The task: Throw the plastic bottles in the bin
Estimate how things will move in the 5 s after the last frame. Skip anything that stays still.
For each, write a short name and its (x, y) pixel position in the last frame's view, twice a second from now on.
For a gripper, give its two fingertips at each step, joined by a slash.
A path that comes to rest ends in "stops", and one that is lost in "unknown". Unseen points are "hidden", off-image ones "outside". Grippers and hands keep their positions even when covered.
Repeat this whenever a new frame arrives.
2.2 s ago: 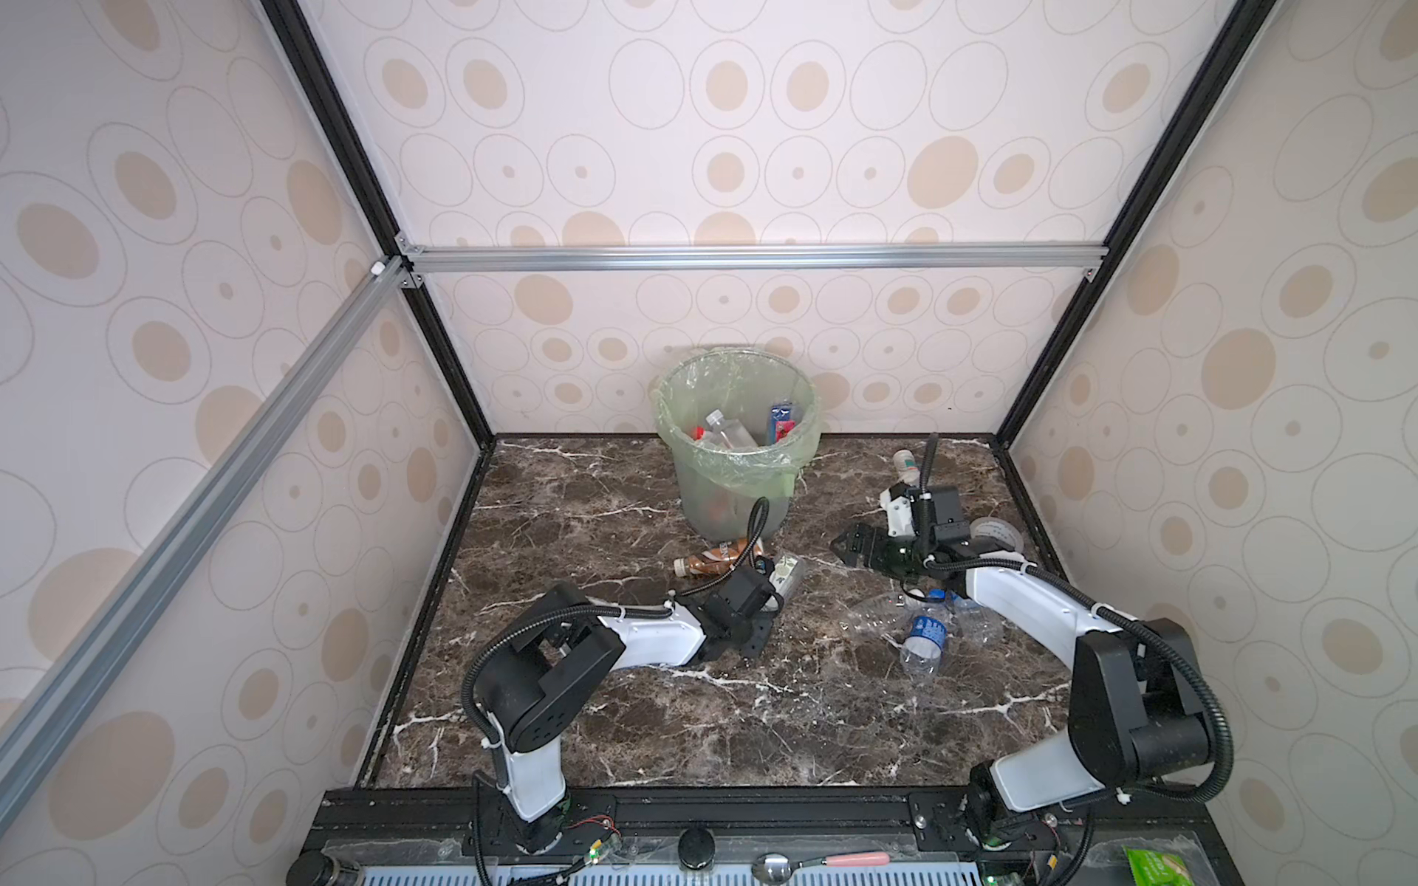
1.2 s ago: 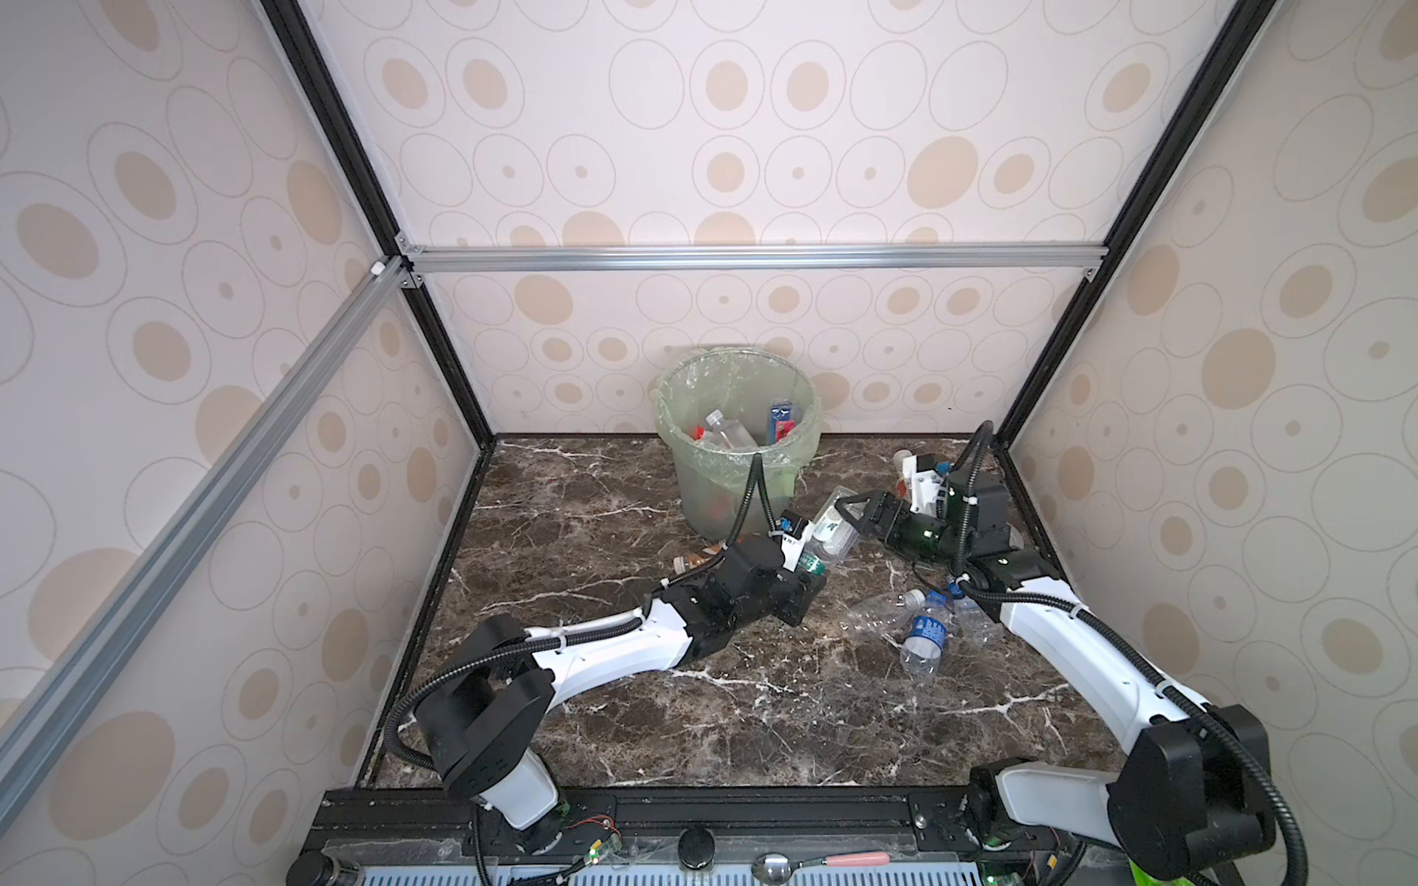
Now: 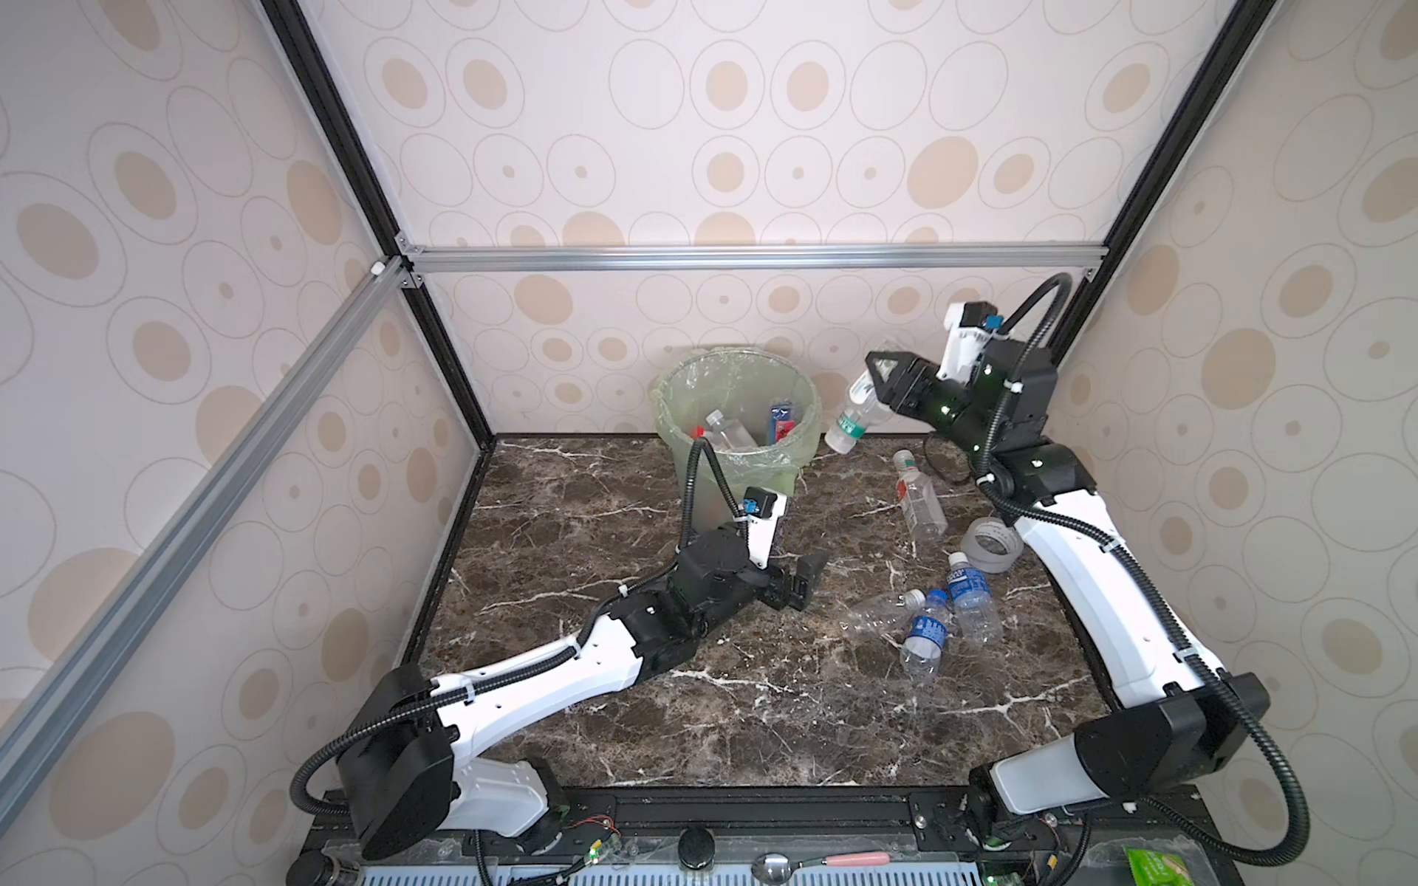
clear bottle with green-white label: (866, 403) (942, 286) (769, 372) hidden hidden hidden hidden hidden hidden hidden hidden
brown drink bottle: hidden (724, 556) (724, 556) (724, 556) (724, 556) (724, 556) (724, 556) (731, 557) (750, 557) (769, 555) (777, 554)
robot's left gripper: (769, 528)/(826, 555) (691, 501)/(746, 510) (676, 513)/(729, 517) (670, 520)/(722, 522) (657, 545)/(705, 538) (648, 593)/(690, 572) (659, 564)/(701, 547) (676, 561)/(718, 550) (700, 573)/(742, 568) (730, 584)/(774, 585) (725, 578)/(769, 584)
robot's right gripper: (872, 353)/(897, 361) (951, 245)/(984, 255) (767, 310)/(808, 318) (767, 304)/(820, 309) (821, 389)/(874, 392) (823, 520)/(870, 523) (810, 530)/(853, 533) (811, 531)/(854, 533) (811, 531)/(854, 534) (821, 539)/(864, 543) (832, 541)/(875, 547)

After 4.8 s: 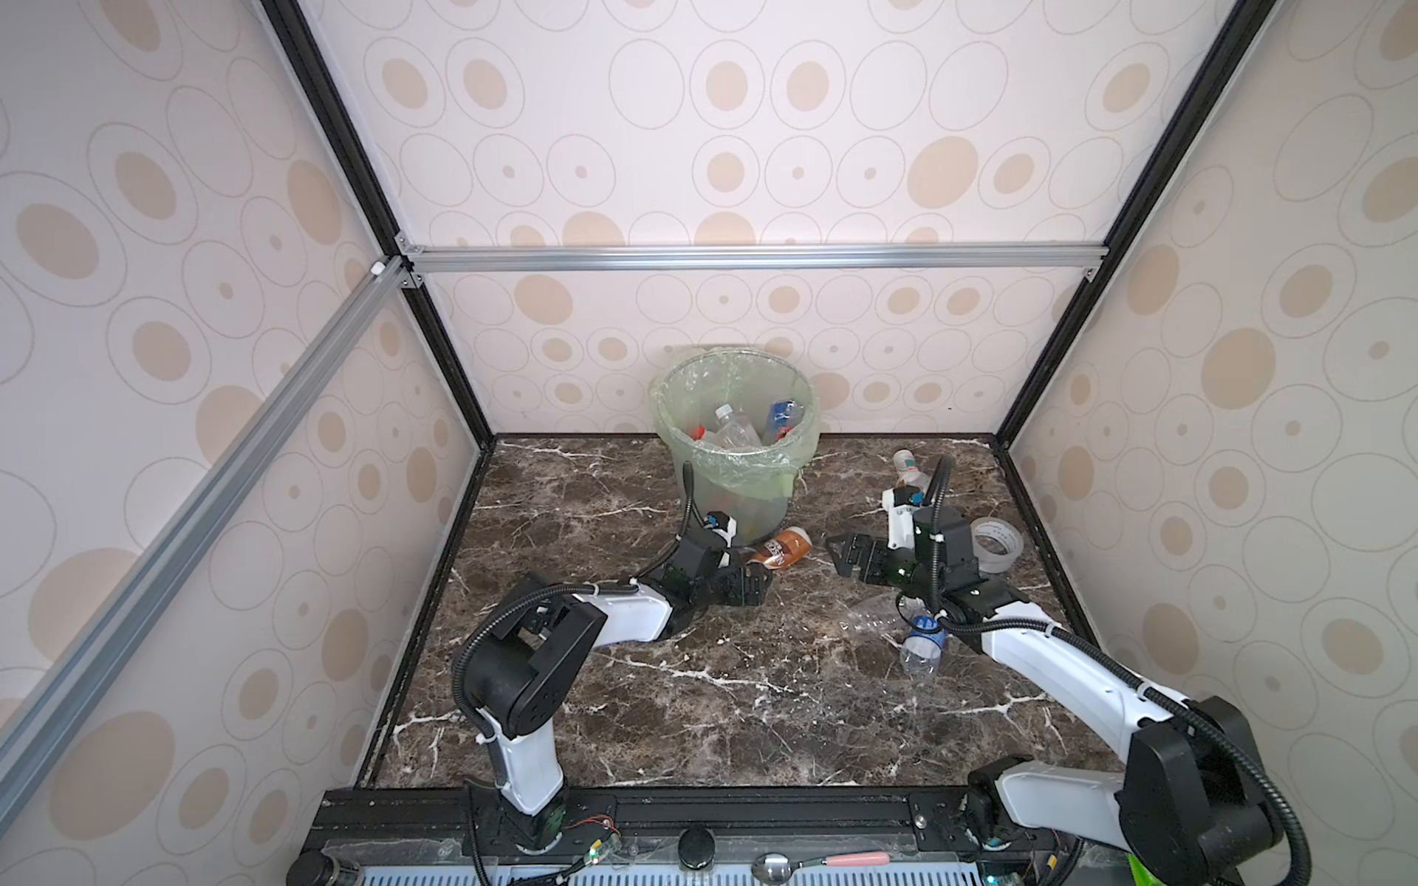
brown drink bottle: (776, 554) (780, 554) (782, 554) (789, 558) (805, 552) (815, 553) (817, 547) (857, 471) (922, 335) (855, 320) (812, 360)
robot's left gripper: (727, 573)/(772, 577) (737, 586)/(770, 594) (753, 593)/(774, 600) (764, 598)/(779, 604) (779, 590)/(795, 596) (792, 589)/(808, 597) (790, 589)/(807, 597) (759, 551)/(812, 574) (700, 498)/(757, 507) (674, 499)/(729, 503) (670, 511)/(723, 513)
robot's right gripper: (828, 540)/(871, 545) (834, 543)/(877, 549) (834, 543)/(876, 551) (836, 545)/(878, 556) (824, 543)/(857, 561) (814, 520)/(840, 539) (816, 515)/(832, 528) (836, 443)/(855, 453) (939, 272)/(971, 283) (906, 240)/(935, 252) (753, 330)/(803, 336)

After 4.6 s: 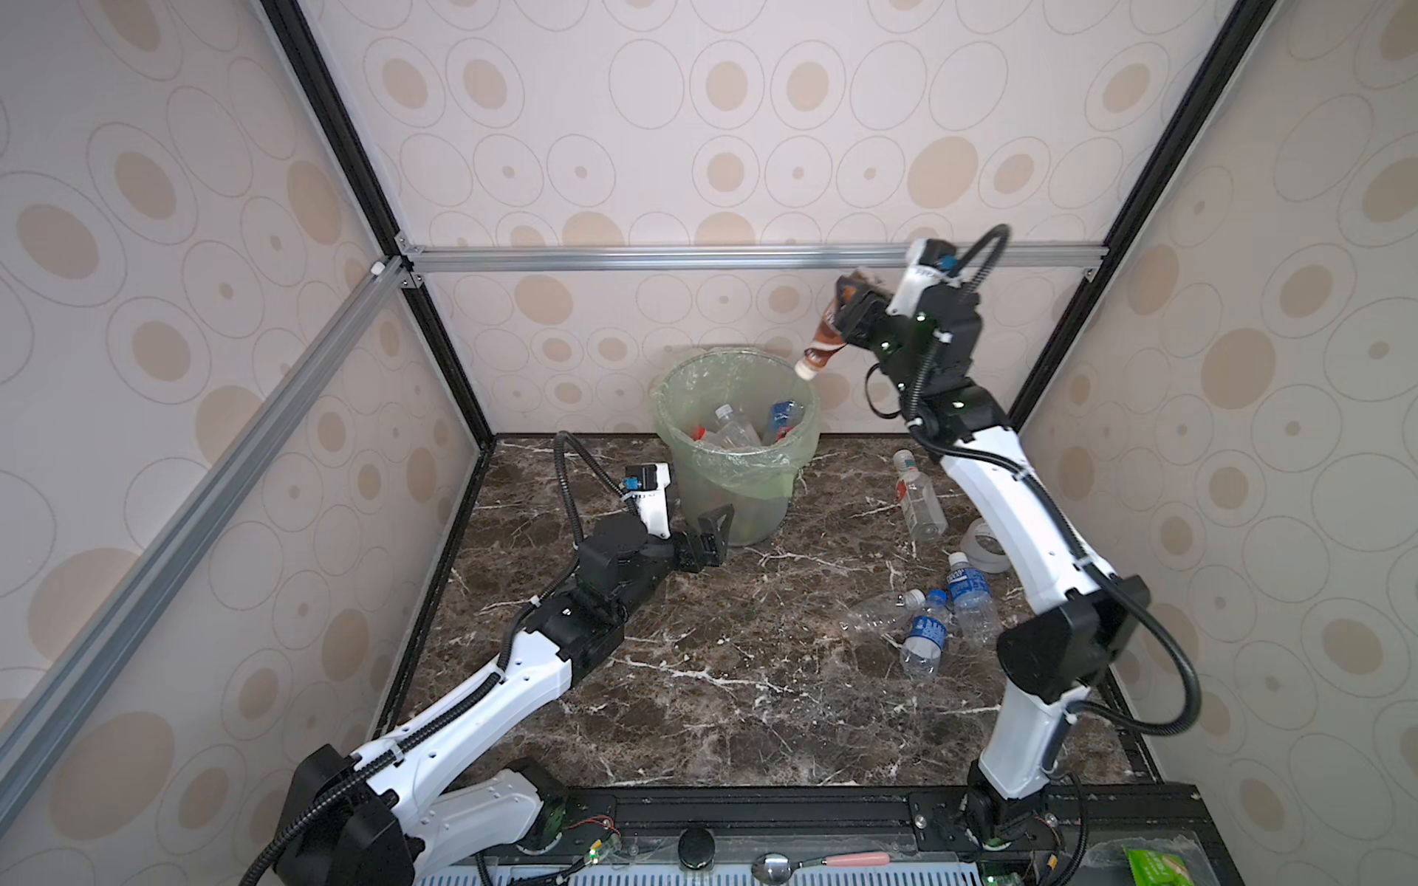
brown drink bottle: (835, 323) (807, 369) (778, 414) (767, 432) stops
clear unlabelled bottle: (882, 614) (882, 614) (882, 614) (882, 614) (882, 614) (877, 610) (866, 605) (848, 601) (834, 594) stops
blue-label bottle with blue cap: (926, 636) (926, 636) (926, 636) (926, 636) (926, 636) (918, 630) (905, 619) (891, 603) (885, 595) (890, 601) (894, 607)
robot's left gripper: (675, 504)/(729, 507) (670, 513)/(723, 514) (686, 520)/(736, 523) (737, 542)/(787, 556) (757, 548)/(807, 565) (759, 548)/(809, 565) (759, 548)/(809, 565) (755, 548)/(807, 564) (759, 555)/(810, 573) (767, 562)/(817, 582) (794, 576)/(843, 603)
robot's right gripper: (842, 275)/(872, 285) (768, 313)/(820, 319) (822, 338)/(878, 344) (910, 472)/(969, 487) (903, 589)/(958, 610) (889, 611)/(940, 635) (866, 604)/(913, 629) (842, 592)/(888, 612) (862, 581)/(911, 600) (868, 592)/(919, 608) (885, 587)/(939, 603)

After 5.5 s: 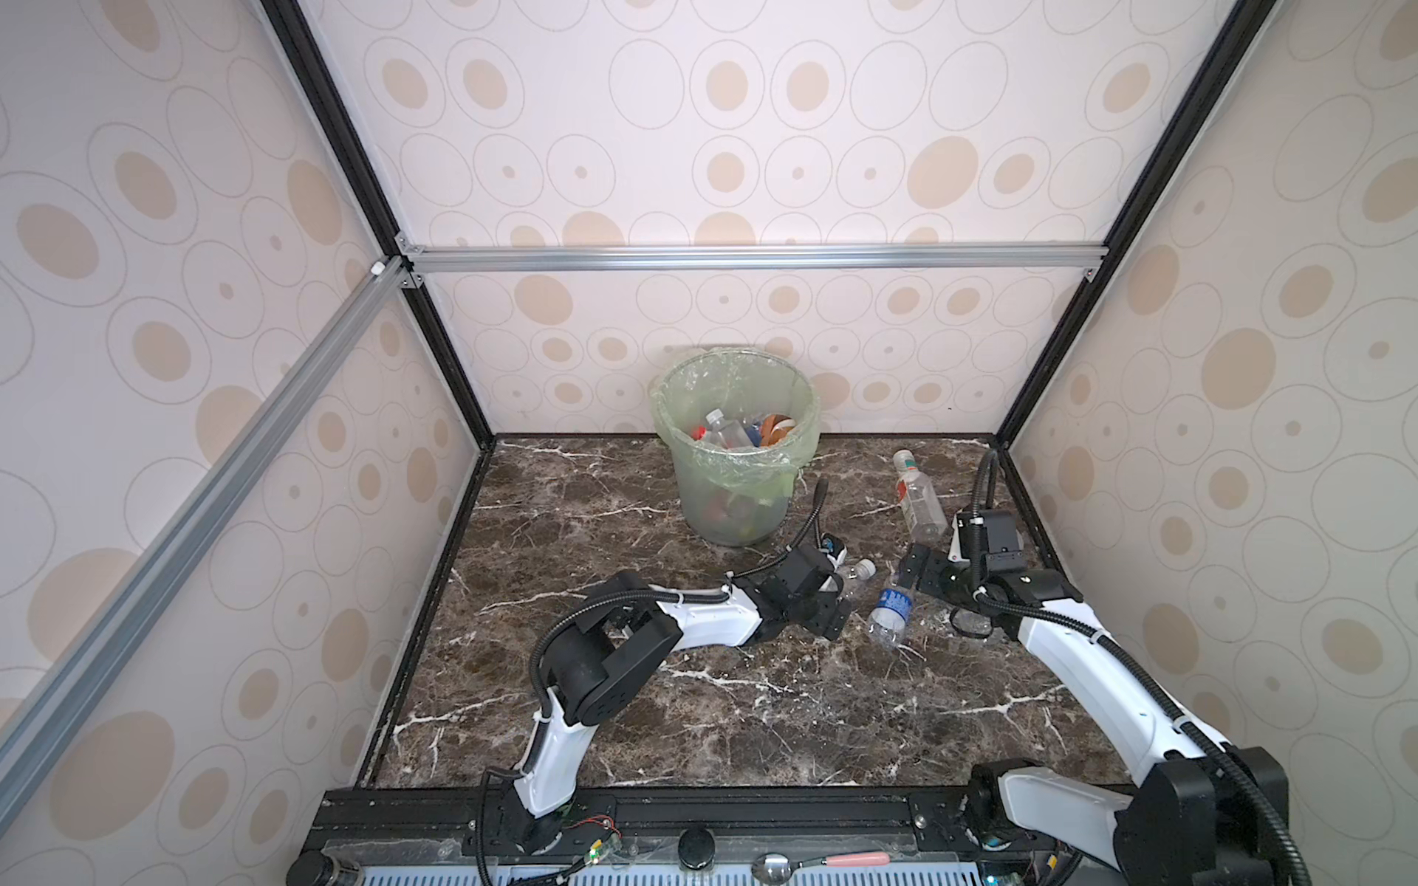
clear unlabelled bottle: (837, 591) (842, 586) (846, 570) (844, 529) (844, 521) (842, 521) (841, 516) (857, 464) (908, 343) (842, 337) (722, 416)
robot's left gripper: (807, 584)/(850, 611) (817, 597)/(841, 613) (818, 575)/(843, 589) (816, 547)/(843, 561) (815, 541)/(843, 554) (811, 542)/(840, 556) (802, 538)/(848, 560) (781, 519)/(838, 544) (674, 458)/(734, 463) (646, 473)/(701, 473) (644, 483)/(698, 482)
robot's right gripper: (903, 561)/(956, 581) (904, 560)/(955, 580) (893, 541)/(937, 566) (891, 474)/(920, 499) (861, 470)/(881, 488) (861, 476)/(869, 484) (862, 478)/(870, 484) (880, 418)/(890, 425) (986, 264)/(1000, 271) (901, 229)/(914, 236) (747, 331)/(791, 343)

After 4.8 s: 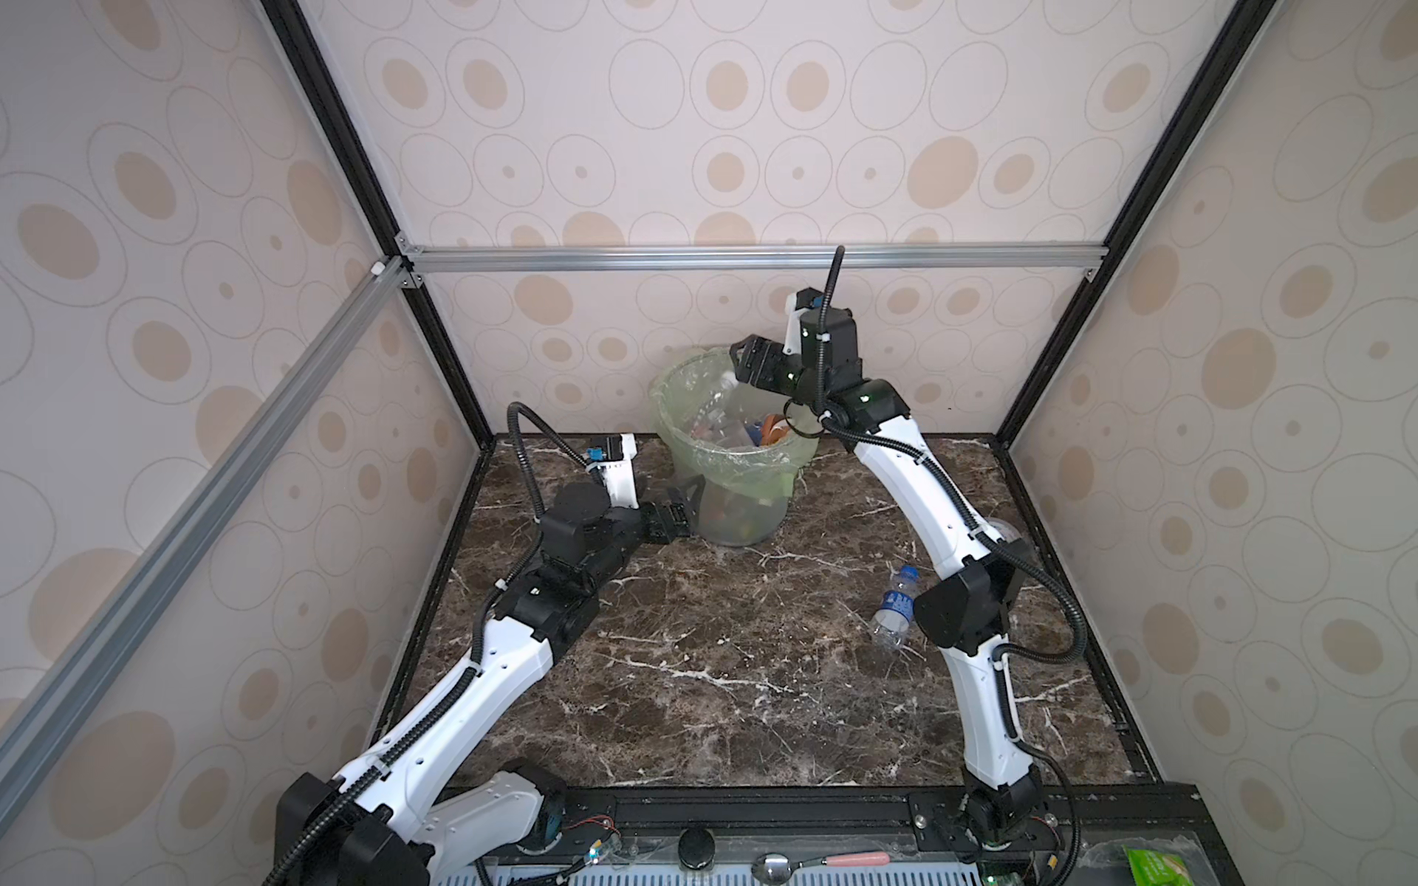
blue-label bottle with blue cap: (895, 609) (893, 607) (895, 609) (893, 607) (893, 607) (886, 602) (890, 603) (895, 607) (888, 596) (872, 566) (862, 547)
robot's left gripper: (646, 479)/(699, 478) (645, 486)/(698, 484) (687, 492)/(741, 499) (751, 527)/(805, 544) (765, 532)/(818, 551) (764, 536)/(817, 554) (809, 547)/(861, 572) (850, 600)/(896, 634) (870, 612)/(896, 631) (843, 578)/(871, 594) (843, 561)/(872, 575)
robot's right gripper: (735, 340)/(773, 350) (775, 283)/(826, 296) (845, 380)/(897, 393) (900, 501)/(956, 517) (874, 593)/(924, 614) (848, 585)/(894, 604) (907, 559)/(955, 585) (949, 541)/(994, 574) (942, 538)/(984, 571) (916, 529)/(952, 561) (867, 518)/(896, 543)

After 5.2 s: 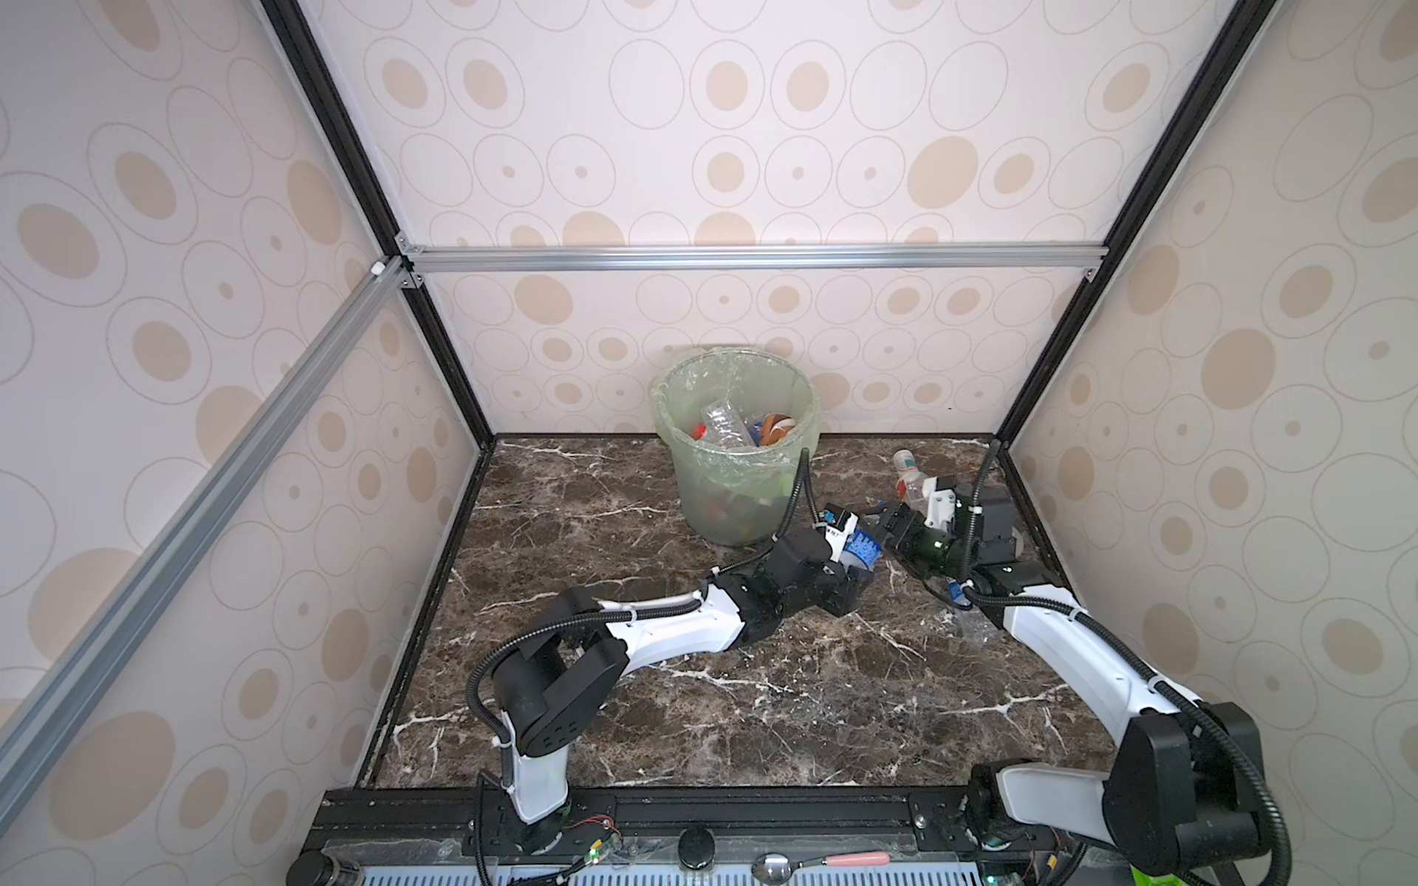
blue-label bottle with blue cap: (862, 547) (863, 540) (875, 468) (921, 304) (857, 331) (754, 403) stops
robot's left gripper: (841, 560)/(870, 574) (836, 554)/(876, 574) (808, 523)/(862, 545) (682, 451)/(739, 455) (651, 459)/(705, 459) (652, 470)/(704, 469) (667, 473)/(718, 474) (770, 519)/(818, 535) (799, 540)/(845, 559) stops
robot's right gripper: (858, 514)/(884, 538) (856, 507)/(872, 524) (866, 430)/(884, 444) (926, 257)/(948, 271) (780, 277)/(812, 288) (772, 306)/(821, 316) (835, 351)/(892, 358) (945, 526)/(1004, 547) (944, 587)/(1000, 612) (921, 597)/(974, 619) (907, 600)/(961, 617)

